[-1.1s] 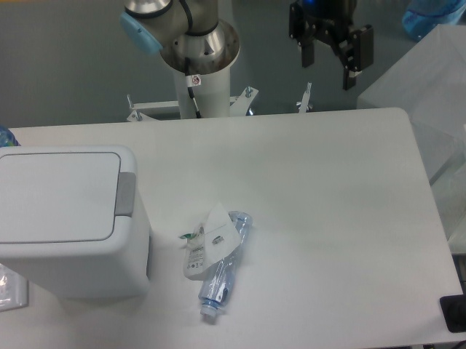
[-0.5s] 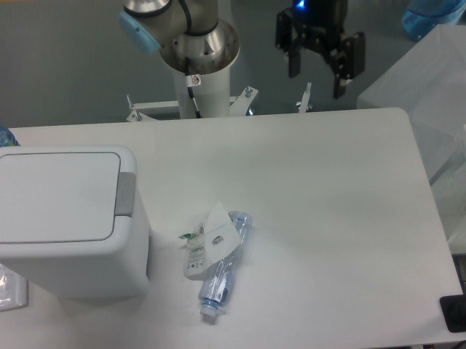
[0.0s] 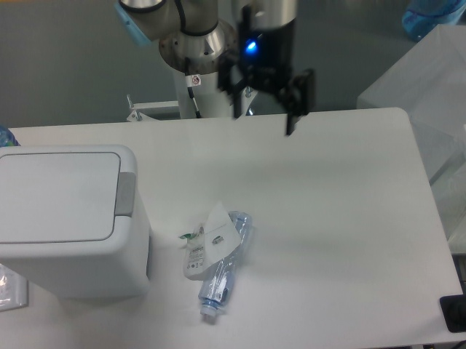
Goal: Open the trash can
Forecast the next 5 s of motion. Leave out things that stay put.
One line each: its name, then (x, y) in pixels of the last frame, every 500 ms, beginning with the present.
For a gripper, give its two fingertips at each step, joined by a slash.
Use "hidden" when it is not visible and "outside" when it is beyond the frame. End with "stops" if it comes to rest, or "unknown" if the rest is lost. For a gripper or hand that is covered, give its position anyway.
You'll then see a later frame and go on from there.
white trash can lid: (55, 197) (55, 197) (55, 197) (55, 197) (55, 197) (55, 197) (55, 197) (55, 197) (55, 197) (49, 195) (29, 191)
gripper: (295, 126)/(247, 111) (227, 163)/(172, 155) (187, 183)/(130, 177) (182, 188)/(125, 183) (184, 191)/(128, 187) (185, 195)/(130, 191) (185, 195)/(130, 191) (185, 195)/(131, 192) (186, 196)/(132, 192) (187, 198)/(132, 195) (188, 198)/(134, 195)

